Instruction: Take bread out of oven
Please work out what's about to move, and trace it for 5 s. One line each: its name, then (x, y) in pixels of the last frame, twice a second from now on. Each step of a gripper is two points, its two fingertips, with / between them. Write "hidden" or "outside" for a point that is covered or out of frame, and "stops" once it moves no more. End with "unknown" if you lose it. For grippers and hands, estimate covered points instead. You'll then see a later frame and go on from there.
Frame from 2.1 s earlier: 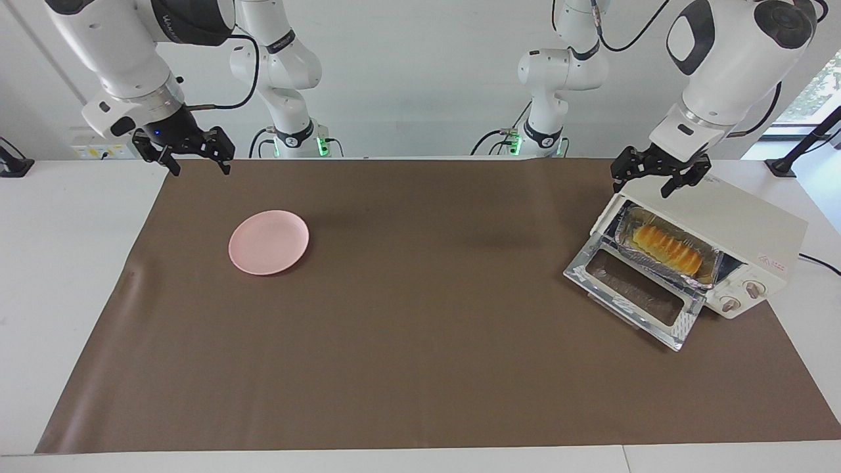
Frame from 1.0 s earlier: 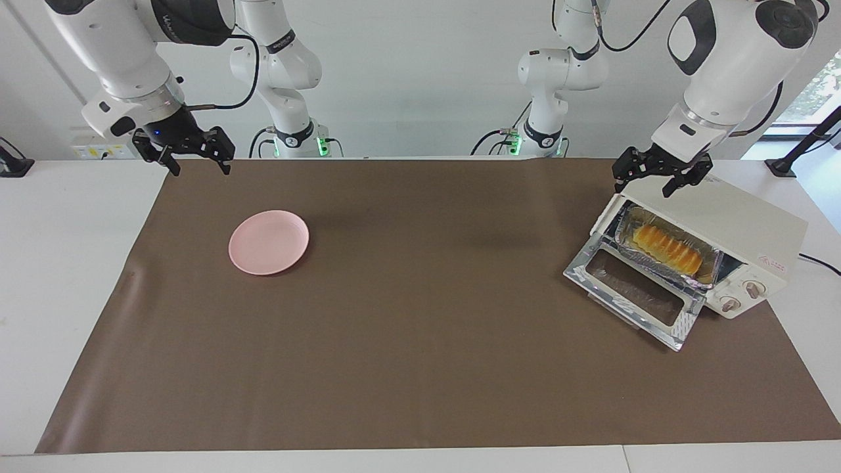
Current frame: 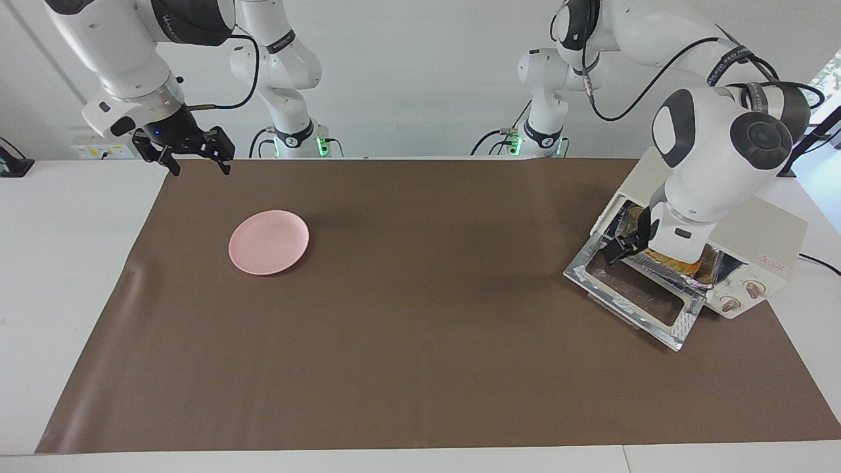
aluminium foil tray: (668, 250) (668, 250) (668, 250) (668, 250) (668, 250) (668, 250) (668, 250) (671, 256) (646, 269) (593, 272) (529, 263)
golden ridged bread loaf: (666, 248) (666, 248) (666, 248) (666, 248) (666, 248) (666, 248) (666, 248) (672, 258) (649, 276) (594, 280) (526, 270)
robot's left gripper: (618, 265)/(655, 248) (636, 277)/(665, 251) (635, 278)/(659, 250) (633, 280)/(655, 251) (631, 284)/(653, 255) (633, 285)/(654, 256) (636, 284)/(655, 257) (646, 272)/(647, 270) (624, 281)/(625, 281) (539, 280)/(539, 280) (475, 260)/(475, 260)

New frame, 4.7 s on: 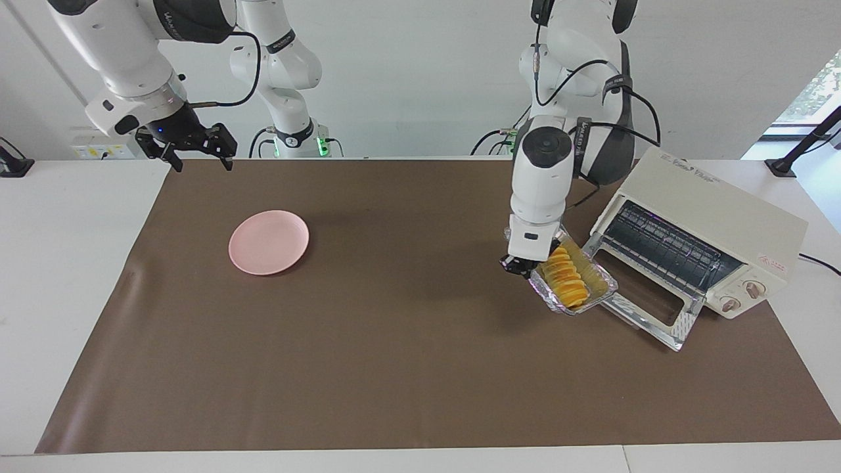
aluminium foil tray: (564, 269) (496, 257) (442, 250) (422, 255) (406, 259) stops
golden ridged bread loaf: (564, 276) (491, 265) (441, 258) (423, 263) (409, 267) stops
robot's left gripper: (508, 267)/(509, 267) (447, 256)/(448, 256) (413, 245)/(413, 245) (385, 254)/(386, 254) (381, 263)/(387, 263) (395, 263)/(432, 262) (519, 244)/(563, 245) (615, 215)/(656, 211) (630, 182)/(671, 182) (620, 174)/(662, 177) (619, 174)/(661, 178)
robot's right gripper: (181, 168)/(227, 167) (181, 168)/(227, 167) (185, 172)/(231, 171) (187, 170)/(233, 169) (187, 170)/(233, 169) (190, 171)/(236, 169) (248, 215)/(293, 209) (332, 257)/(372, 254) (366, 259)/(403, 257) (361, 257)/(396, 258) (362, 260)/(395, 263)

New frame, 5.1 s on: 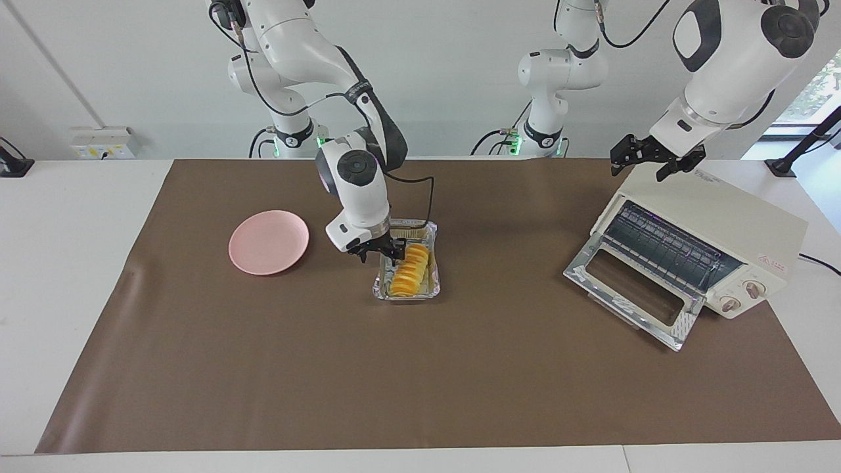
aluminium foil tray: (406, 260) (396, 266) (381, 273) (279, 298) (250, 303) (249, 308) stops
golden ridged bread loaf: (410, 269) (399, 274) (384, 280) (287, 308) (257, 312) (256, 317) stops
robot's right gripper: (365, 261)/(392, 264) (378, 263)/(379, 263) (321, 282)/(321, 282) (243, 301)/(244, 301) (221, 306)/(222, 306) (225, 304)/(225, 304) (215, 302)/(239, 299) (234, 300)/(271, 298) (236, 302)/(272, 301) (240, 305)/(272, 304) (253, 307)/(266, 307)

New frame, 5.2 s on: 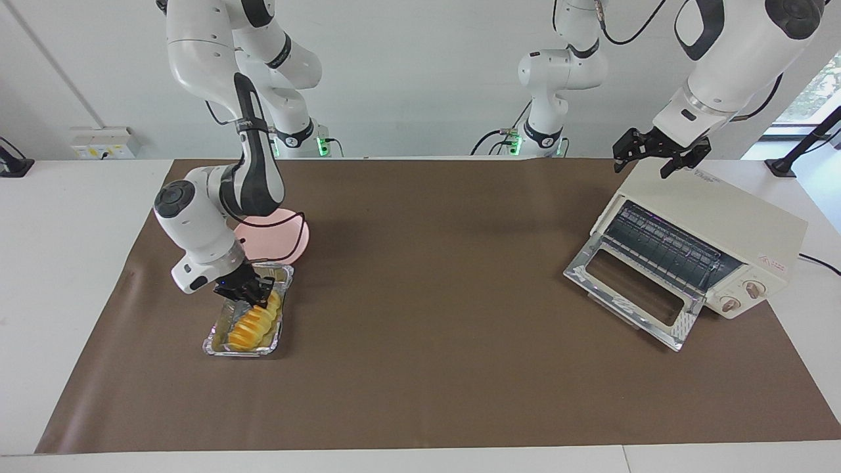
golden ridged bread loaf: (255, 319) (246, 276) (258, 224) (270, 212) (268, 226) (270, 237) stops
robot's right gripper: (257, 306)/(263, 306) (250, 266)/(254, 266) (267, 198)/(270, 198) (274, 198)/(277, 197) (269, 219)/(272, 218) (271, 227)/(274, 227) (260, 225)/(287, 223) (229, 210)/(269, 207) (202, 184)/(245, 182) (162, 167)/(208, 169) (164, 170)/(210, 172)

